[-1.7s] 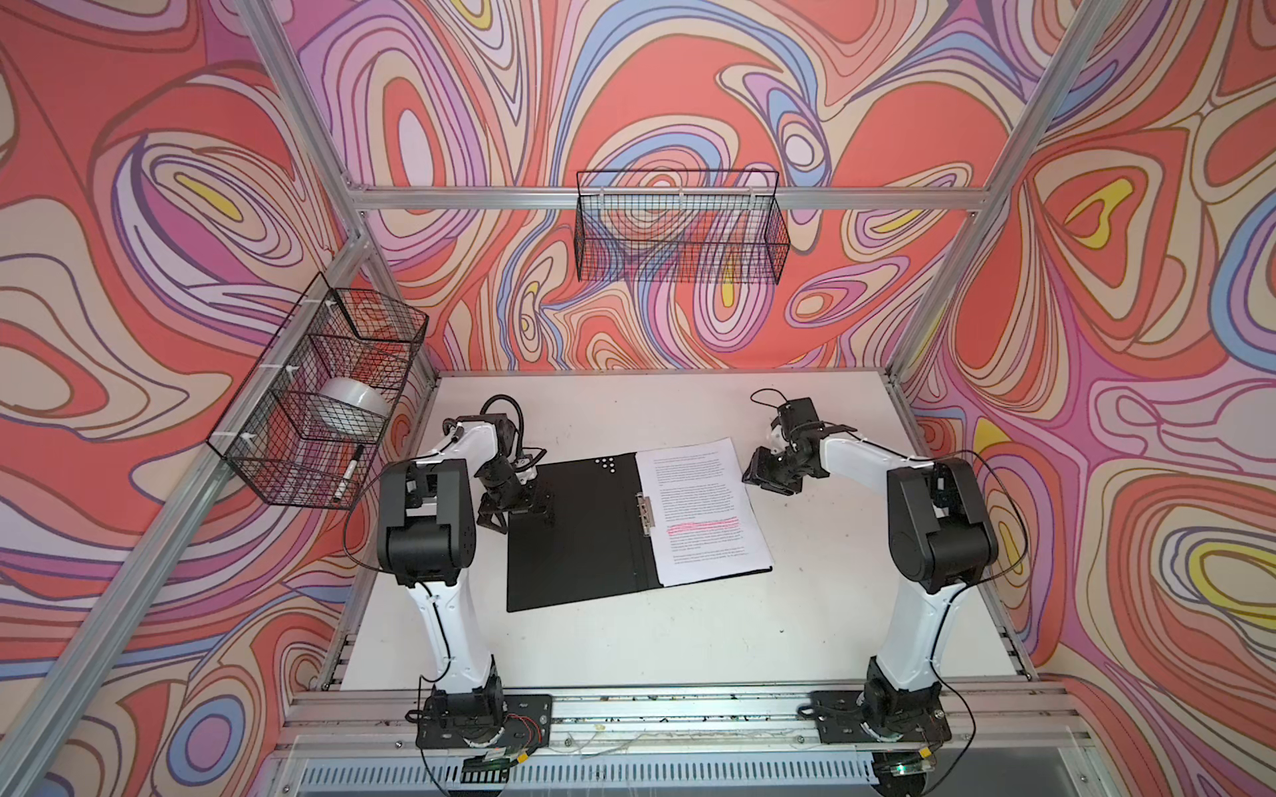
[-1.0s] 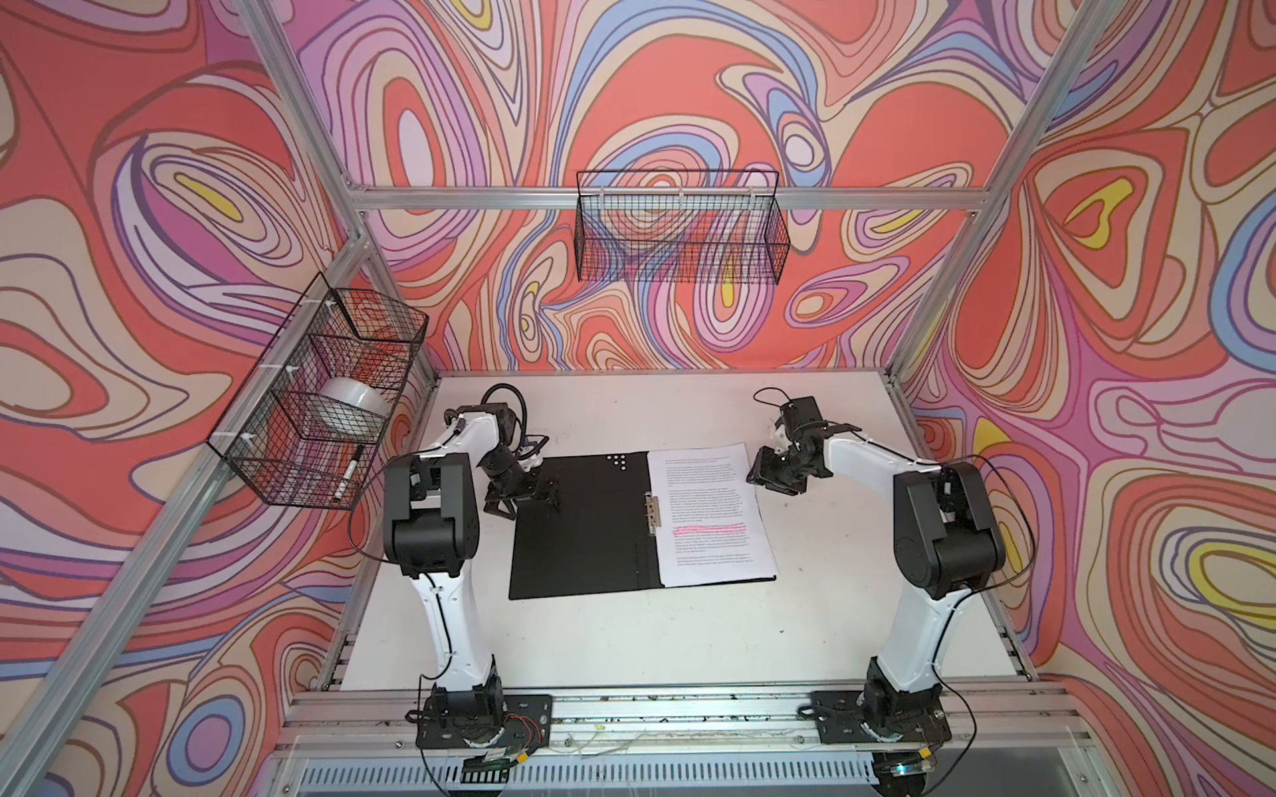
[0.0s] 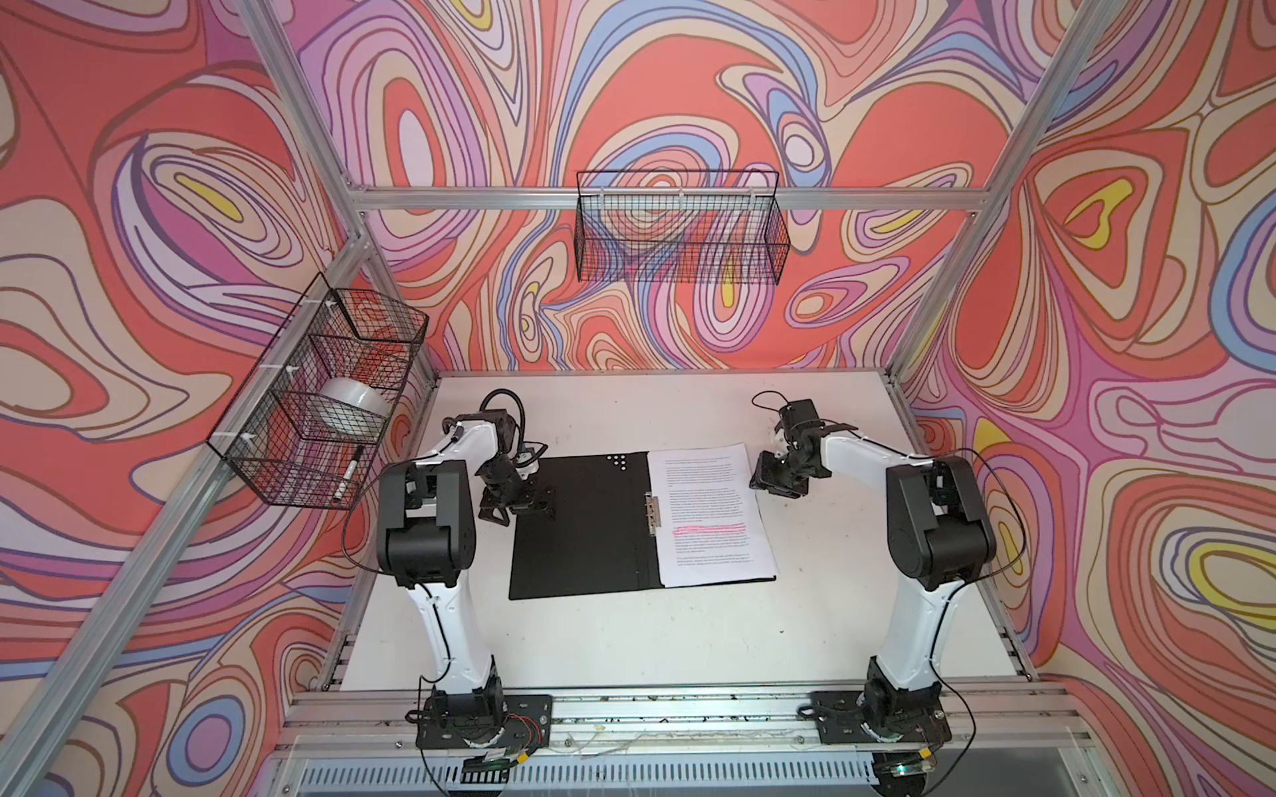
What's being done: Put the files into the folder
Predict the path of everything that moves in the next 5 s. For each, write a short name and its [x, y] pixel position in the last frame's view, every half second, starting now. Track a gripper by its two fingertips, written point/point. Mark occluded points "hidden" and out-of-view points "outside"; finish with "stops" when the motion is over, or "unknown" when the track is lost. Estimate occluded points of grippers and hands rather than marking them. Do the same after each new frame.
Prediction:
robot's left gripper: [509, 524]/[554, 520] [516, 522]/[559, 516] [526, 519]/[567, 511] [526, 520]/[567, 510] [520, 527]/[562, 520] [527, 527]/[568, 516] [532, 525]/[571, 513] [535, 516]/[571, 503] [541, 505]/[575, 492] [552, 492]/[582, 478] [560, 489]/[587, 474]

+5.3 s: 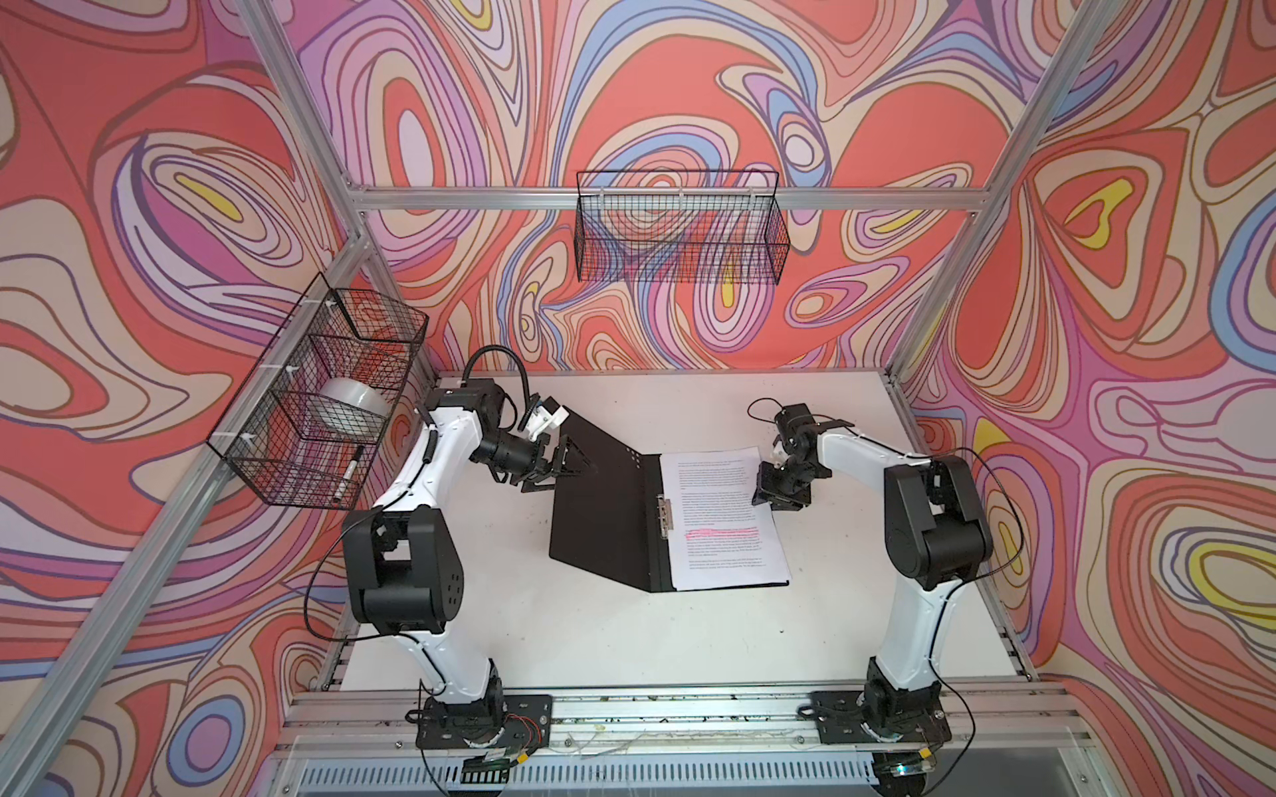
printed paper sheets: [722, 518] [696, 518] [686, 519] [682, 520] [682, 520] [682, 520] [682, 520] hidden hidden hidden hidden
robot's left gripper: [568, 484]/[595, 471] [594, 465]/[622, 457] [607, 467]/[636, 460] [610, 467]/[640, 461] [624, 465]/[653, 462] [639, 466]/[666, 463] [639, 466]/[666, 462] [624, 448]/[651, 444] [615, 461]/[642, 456] [595, 482]/[626, 477] [588, 488]/[619, 484]
robot's right gripper: [752, 504]/[770, 509] [730, 507]/[747, 512] [718, 508]/[737, 515] [722, 482]/[741, 489] [685, 429]/[695, 442] [670, 424]/[678, 438] [669, 425]/[677, 439] [687, 451]/[701, 462] [716, 466]/[734, 475] [729, 502]/[749, 510] [722, 513]/[742, 521]

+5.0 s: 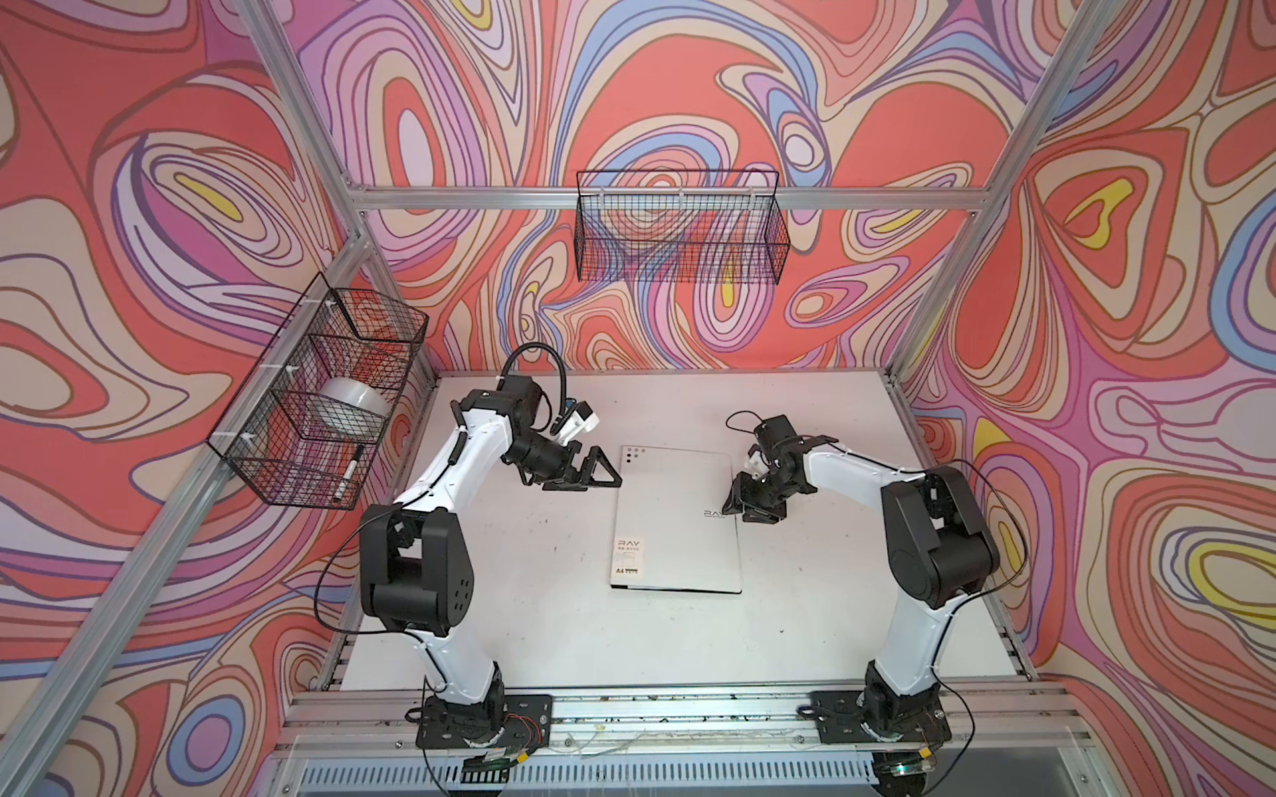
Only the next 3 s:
robot's left gripper: [588, 487]/[619, 484] [583, 489]/[614, 484] [560, 482]/[596, 481] [494, 490]/[543, 489] [490, 485]/[537, 479] [489, 494]/[536, 492] [498, 476]/[544, 478]
robot's right gripper: [723, 512]/[742, 519] [706, 514]/[726, 520] [700, 505]/[721, 510] [748, 424]/[777, 426] [779, 448]/[828, 450] [809, 469]/[857, 475] [812, 455]/[859, 461]

